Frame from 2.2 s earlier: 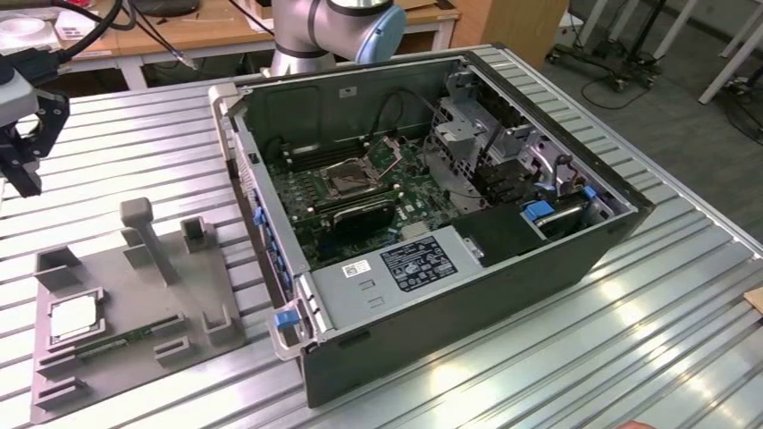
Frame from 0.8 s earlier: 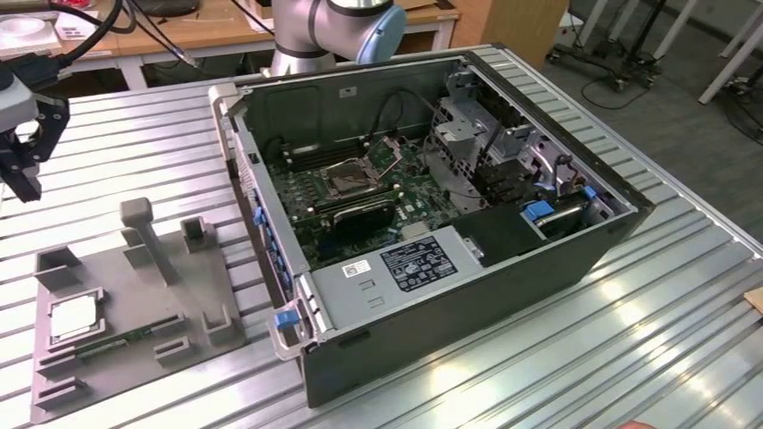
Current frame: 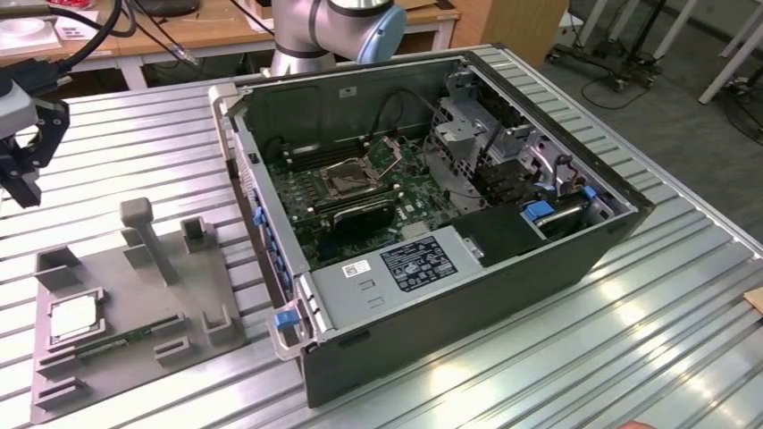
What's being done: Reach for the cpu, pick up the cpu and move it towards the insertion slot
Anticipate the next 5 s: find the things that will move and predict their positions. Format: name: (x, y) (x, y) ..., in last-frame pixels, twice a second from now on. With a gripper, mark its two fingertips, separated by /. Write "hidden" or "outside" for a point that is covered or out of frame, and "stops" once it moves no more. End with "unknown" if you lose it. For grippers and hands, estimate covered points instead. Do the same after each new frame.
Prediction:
black two-finger robot gripper: (27, 205)/(37, 203) (27, 206)/(37, 203) (27, 206)/(37, 204) (26, 209)/(36, 206) (24, 212)/(34, 210) (23, 216)/(32, 213) (21, 219)/(31, 217) (20, 224)/(29, 221) (19, 228)/(29, 225) stops

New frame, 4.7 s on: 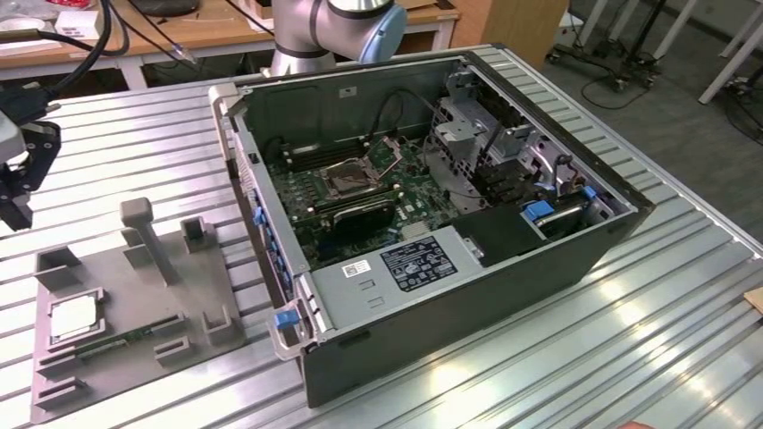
black two-finger robot gripper: (19, 229)/(29, 226) (20, 233)/(30, 231) (22, 237)/(31, 235) (23, 241)/(32, 239) (24, 243)/(33, 240) (24, 244)/(33, 241) stops

